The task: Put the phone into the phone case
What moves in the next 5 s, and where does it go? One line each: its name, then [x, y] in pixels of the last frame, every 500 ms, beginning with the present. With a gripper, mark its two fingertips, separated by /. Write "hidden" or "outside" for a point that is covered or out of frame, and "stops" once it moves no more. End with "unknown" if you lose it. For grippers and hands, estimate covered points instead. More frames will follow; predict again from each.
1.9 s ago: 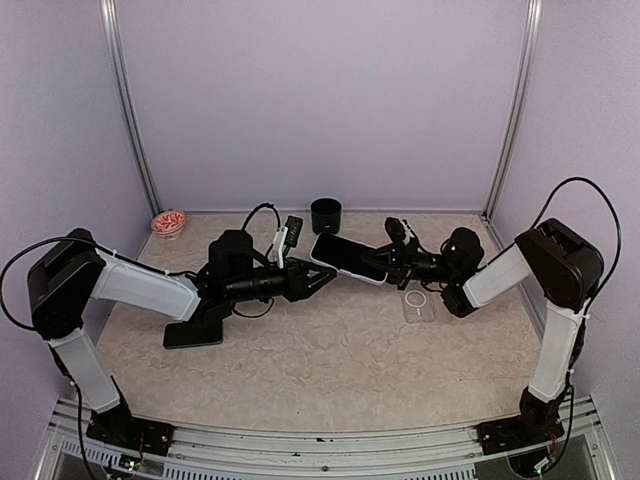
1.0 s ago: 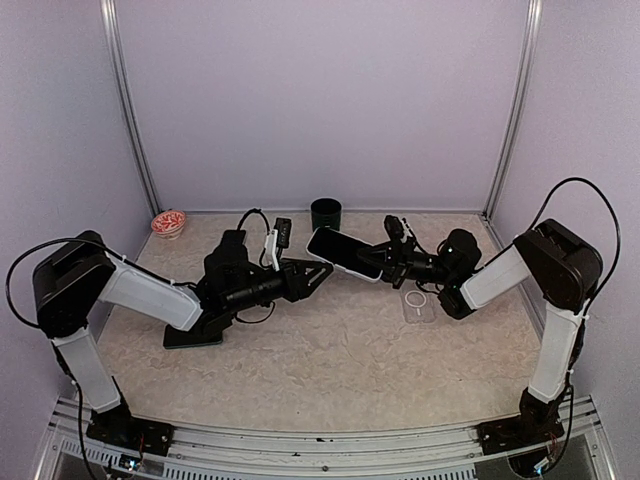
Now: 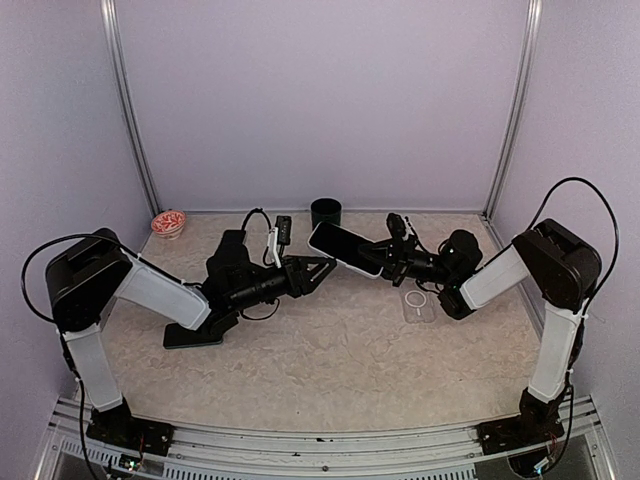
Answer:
black phone in pale-edged case: [346, 249] [341, 254] [342, 261] [344, 269] [347, 276] [349, 281] [348, 281] [349, 281] stops
robot's left gripper: [326, 261]/[335, 262] [316, 247]/[327, 249] [290, 239]/[305, 241] [289, 248]/[302, 250] [309, 259]/[317, 260] [321, 263]/[323, 264] [319, 261]/[325, 263] [299, 255]/[306, 254] [324, 268]/[327, 269] [322, 272]/[322, 272] [302, 264]/[298, 261]
robot's right gripper: [358, 251]/[357, 254] [353, 256]/[352, 258] [354, 269]/[354, 271] [356, 266]/[356, 268] [359, 275]/[359, 276] [359, 279]/[359, 279] [359, 277]/[358, 277] [359, 279]/[359, 280] [360, 279]/[360, 279] [361, 280]/[361, 280] [368, 274]/[368, 274]

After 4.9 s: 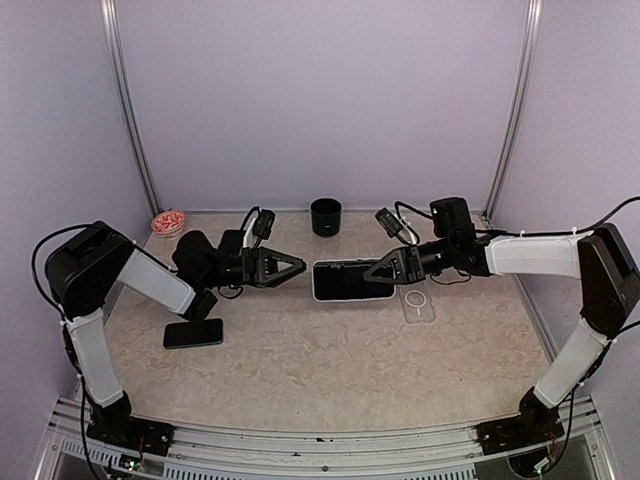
black phone in pale-edged case: [354, 280] [351, 280] [349, 279] [348, 274] [340, 279] [329, 290] stops
robot's left gripper: [305, 267]/[302, 264] [313, 267]/[317, 266] [331, 265]/[340, 269] [336, 272]/[339, 273] [332, 280]/[333, 280] [320, 285]/[321, 285] [319, 290]/[320, 289] stops
robot's right gripper: [365, 276]/[365, 276] [369, 273]/[369, 274] [360, 275]/[359, 275] [359, 271]/[358, 271] [358, 272]/[362, 261] [344, 309]/[352, 270] [346, 321]/[350, 275] [343, 325]/[346, 279] [334, 321]/[337, 274] [332, 314]/[334, 278] [332, 314]/[334, 277]

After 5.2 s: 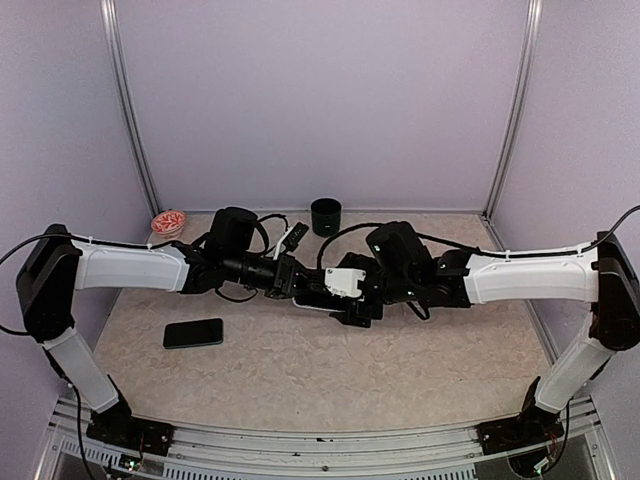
black phone in pale-edged case: [330, 292] [326, 286] [316, 282] [308, 276] [304, 271] [302, 262] [310, 261] [314, 267] [319, 270] [326, 276] [325, 280]
robot's left gripper: [323, 289]/[324, 288] [319, 283]/[321, 282] [308, 281]/[309, 280] [299, 272]/[301, 270] [295, 282]/[296, 279] [296, 264]/[297, 261] [309, 263]/[310, 259] [309, 271]/[312, 259] [321, 277]/[325, 261] [320, 291]/[325, 275] [317, 298]/[323, 278]
robot's right gripper: [331, 316]/[335, 274] [339, 309]/[346, 258] [342, 306]/[353, 258] [344, 282]/[368, 242] [349, 268]/[378, 236] [350, 265]/[380, 235] [351, 264]/[382, 234] [352, 263]/[383, 234] [352, 263]/[383, 234] [353, 266]/[384, 237] [352, 268]/[383, 239]

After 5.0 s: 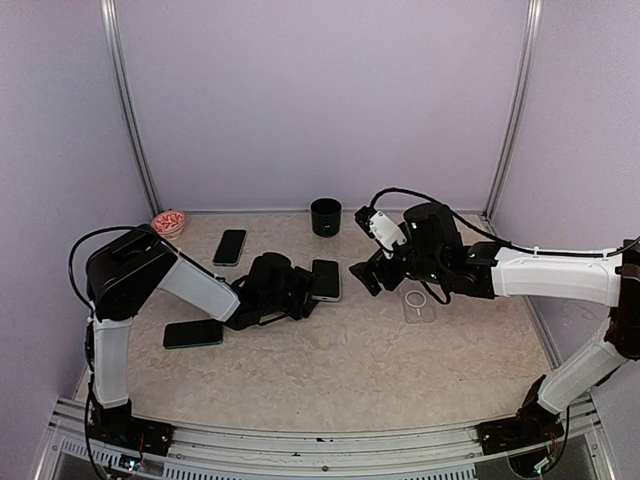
robot's left gripper: [318, 298]/[323, 278] [310, 300]/[315, 277] [279, 275]/[285, 240] [188, 245]/[201, 209] [163, 263]/[180, 230] [160, 269]/[177, 236] [163, 277]/[180, 244] [169, 298]/[189, 269] [185, 300]/[206, 274] [193, 301]/[215, 276] [196, 302]/[218, 277]
robot's right gripper: [352, 269]/[383, 239] [350, 279]/[379, 249] [338, 299]/[363, 268] [326, 312]/[348, 280] [324, 310]/[347, 279] [328, 293]/[353, 265] [323, 289]/[347, 261] [337, 276]/[366, 251] [404, 257]/[436, 252] [405, 263]/[430, 263] [403, 272]/[421, 273]

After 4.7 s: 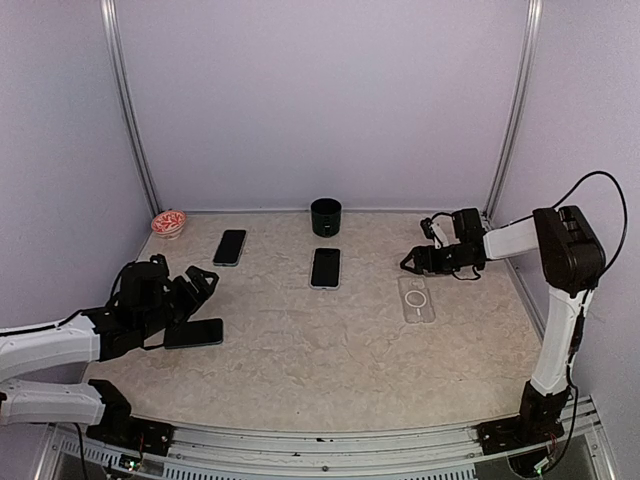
clear phone case with white ring: [416, 299] [408, 315] [402, 325] [399, 328] [398, 327] [391, 324] [384, 320] [389, 314] [390, 309] stops
robot's left gripper: [194, 301]/[216, 276] [199, 303]/[221, 278] [201, 302]/[223, 277] [206, 303]/[228, 279] [205, 302]/[227, 277] [205, 306]/[226, 281] [205, 308]/[227, 282] [201, 306]/[222, 280] [177, 316]/[197, 287] [155, 328]/[175, 297] [156, 336]/[180, 308]
robot's right gripper: [403, 265]/[424, 266] [406, 286]/[425, 287] [400, 307]/[421, 303] [403, 283]/[421, 274] [399, 306]/[412, 296] [401, 304]/[405, 301] [404, 302]/[404, 302] [415, 300]/[415, 300] [408, 295]/[427, 291] [390, 272]/[422, 266] [357, 276]/[386, 267]

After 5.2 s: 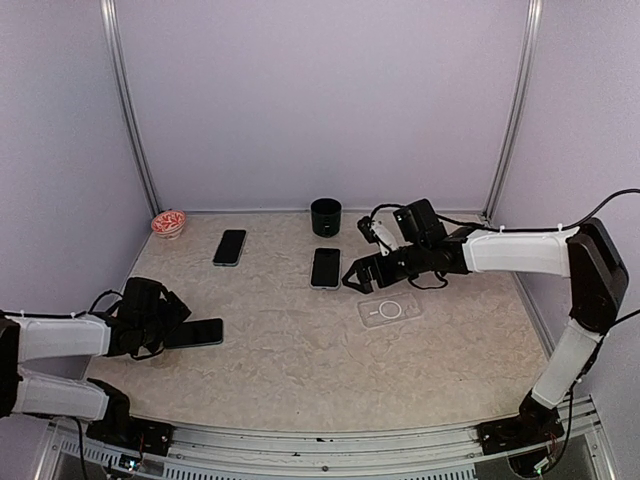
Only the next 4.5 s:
black phone with teal edge: [193, 333] [203, 332] [233, 331] [267, 325] [287, 320] stops
robot's left gripper: [160, 332]/[184, 306] [172, 328]/[195, 302] [197, 331]/[222, 307] [233, 326]/[261, 307] [252, 318]/[284, 306] [235, 308]/[267, 296] [226, 306]/[257, 292] [219, 305]/[248, 290] stops
robot's right gripper: [344, 282]/[371, 272] [329, 295]/[355, 285] [327, 299]/[353, 289] [327, 300]/[352, 290] [332, 309]/[356, 295] [332, 320]/[339, 288] [317, 330]/[313, 296] [312, 336]/[306, 305] [308, 331]/[304, 307] [310, 333]/[307, 310]

